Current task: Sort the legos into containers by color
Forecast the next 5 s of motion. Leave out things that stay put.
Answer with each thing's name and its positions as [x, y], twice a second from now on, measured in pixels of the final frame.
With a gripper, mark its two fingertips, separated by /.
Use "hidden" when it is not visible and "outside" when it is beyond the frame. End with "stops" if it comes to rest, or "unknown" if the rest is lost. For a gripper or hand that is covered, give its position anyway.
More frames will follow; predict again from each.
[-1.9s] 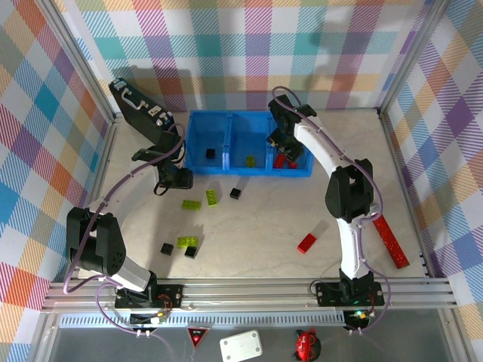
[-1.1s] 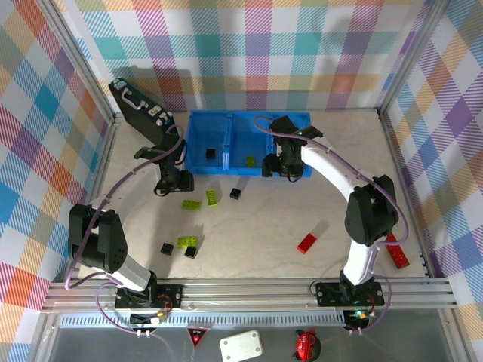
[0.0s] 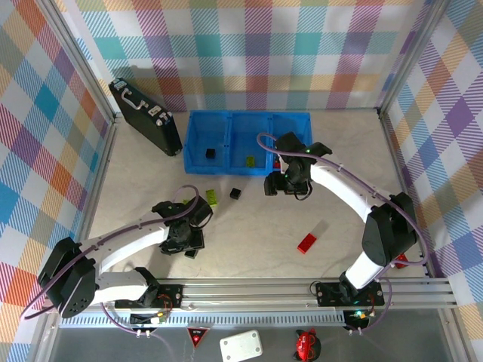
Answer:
black lego brick: [191, 252] [191, 252] [191, 252] [191, 251] hidden hidden hidden hidden hidden hidden [219, 159]
robot's left gripper: [181, 247]/[196, 245] [182, 254]/[197, 251] [186, 253]/[198, 252] [188, 252]/[197, 251] [193, 243]/[202, 241] [205, 221]/[214, 221] [208, 193]/[217, 192] [206, 162]/[215, 161] [211, 146]/[219, 145] [212, 154]/[220, 153] [210, 156]/[220, 155]
robot's right gripper: [270, 193]/[289, 193] [268, 194]/[287, 194] [266, 196]/[285, 196] [266, 197]/[285, 196] [267, 197]/[286, 196] [274, 202]/[294, 202] [280, 204]/[300, 205] stops

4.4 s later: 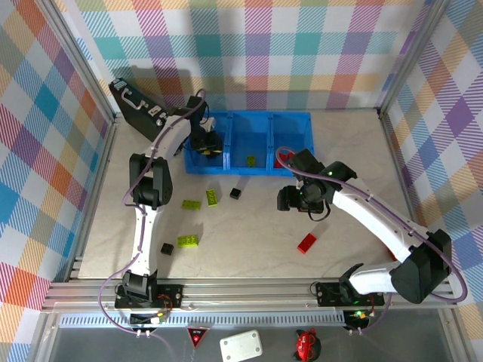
red lego brick: [306, 243] [306, 243] [306, 243] [306, 243] [306, 243] [306, 243] [307, 244] [306, 241] [299, 225] [291, 201] [289, 170]
robot's left gripper: [211, 152]/[219, 151] [210, 156]/[220, 154] [206, 150]/[217, 149] [191, 161]/[203, 160] [178, 177]/[191, 177] [176, 183]/[189, 183] stops
robot's right gripper: [283, 206]/[303, 208] [281, 206]/[302, 207] [283, 206]/[303, 207] [291, 218]/[312, 220] [303, 234]/[322, 242] [303, 236]/[318, 247] [302, 241]/[313, 250] [303, 240]/[310, 246] [299, 225]/[306, 230] [287, 201]/[295, 202] [286, 171]/[294, 171]

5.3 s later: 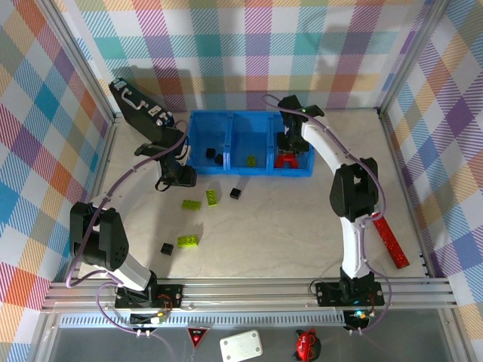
red lego brick: [288, 152] [284, 143] [281, 147] stops
robot's left gripper: [178, 181]/[191, 182] [178, 181]/[191, 182] [179, 181]/[192, 182] [179, 181]/[192, 182] [180, 181]/[192, 182] [179, 186]/[192, 186] [171, 215]/[184, 214] [162, 239]/[175, 233] [157, 250]/[172, 241] [162, 253]/[173, 244] [163, 252]/[172, 245]
robot's right gripper: [284, 153]/[292, 153] [280, 143]/[287, 143] [275, 145]/[284, 146] [275, 144]/[286, 145] [278, 138]/[290, 139] [282, 150]/[295, 151] [286, 159]/[299, 160] [284, 160]/[297, 162] stops

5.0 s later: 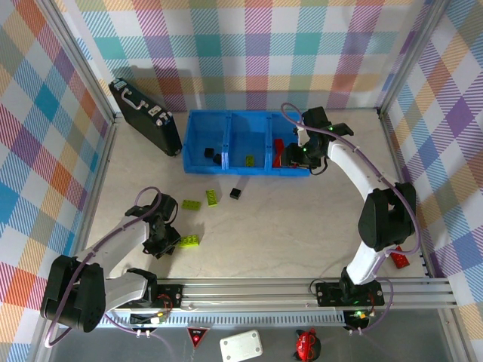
black lego brick: [168, 249] [170, 233] [178, 205] [190, 175] [196, 154] [197, 156] [196, 159] stops
robot's left gripper: [163, 252]/[173, 245] [164, 234]/[174, 228] [171, 208]/[181, 203] [185, 175]/[195, 171] [191, 151]/[201, 148] [194, 153]/[204, 151] [193, 152]/[205, 150] [194, 158]/[207, 156] [190, 158]/[203, 155] [185, 179]/[198, 176] [184, 201]/[197, 198]
robot's right gripper: [284, 164]/[297, 165] [285, 165]/[298, 166] [289, 171]/[303, 172] [297, 179]/[311, 181] [300, 184]/[314, 185] [301, 186]/[315, 188] [301, 187]/[315, 189] [300, 187]/[314, 189] [289, 190]/[303, 191] [269, 193]/[282, 193] [252, 191]/[265, 190]

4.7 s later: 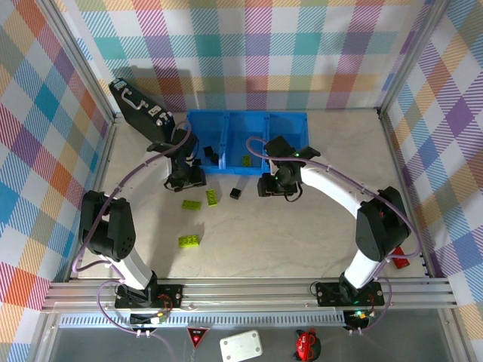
blue three-compartment bin: [245, 143] [245, 143] [245, 143] [245, 143] [245, 143] [245, 143] [245, 143] [245, 143] [246, 142] [249, 142] [262, 143]
black lego brick: [215, 158] [215, 158] hidden [215, 158] [215, 158] hidden hidden hidden [215, 158] [219, 159] [232, 162]
black lego brick: [196, 161] [196, 161] [196, 161] [196, 161] [196, 161] hidden hidden hidden [197, 162] [200, 163] [213, 167]
black lego brick: [208, 152] [208, 152] hidden [208, 152] [208, 152] hidden hidden hidden [209, 152] [212, 152] [223, 155]
lime green lego brick: [247, 161] hidden hidden [247, 161] [247, 161] hidden hidden hidden hidden [251, 161] [263, 161]
robot's left gripper: [187, 188]/[200, 185] [178, 206]/[191, 203] [154, 203]/[166, 197] [148, 203]/[160, 197] stops
robot's right gripper: [263, 193]/[276, 193] [238, 191]/[251, 189] [216, 195]/[228, 192] [207, 200]/[219, 197] [208, 203]/[219, 200] [209, 202]/[218, 200] [209, 198]/[217, 196] [216, 173]/[224, 172] [245, 154]/[253, 154] [252, 155]/[260, 156] [265, 160]/[275, 160]

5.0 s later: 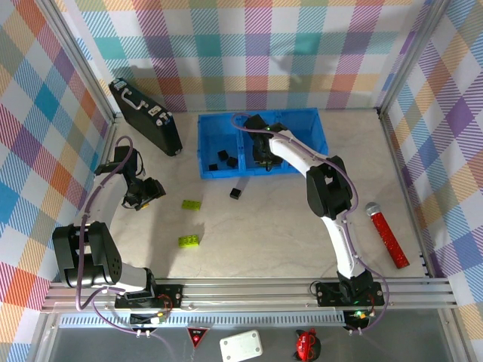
black lego brick: [235, 194] [235, 194] [235, 194] [235, 194] [235, 194] [235, 194] [235, 194] [235, 194] [235, 194] [231, 186] [224, 163]
robot's left gripper: [148, 203]/[160, 196] [148, 203]/[160, 196] [155, 204]/[167, 197] [177, 203]/[191, 199] [205, 196]/[219, 195] [225, 192]/[239, 193] [230, 190]/[243, 192] [232, 191]/[242, 193] [232, 192]/[240, 193] [229, 183]/[238, 184] [217, 158]/[225, 158]
robot's right gripper: [265, 160]/[274, 160] [266, 160]/[277, 160] [266, 152]/[278, 152] [272, 162]/[284, 162] [286, 169]/[298, 169] [310, 175]/[324, 177] [317, 176]/[331, 179] stops

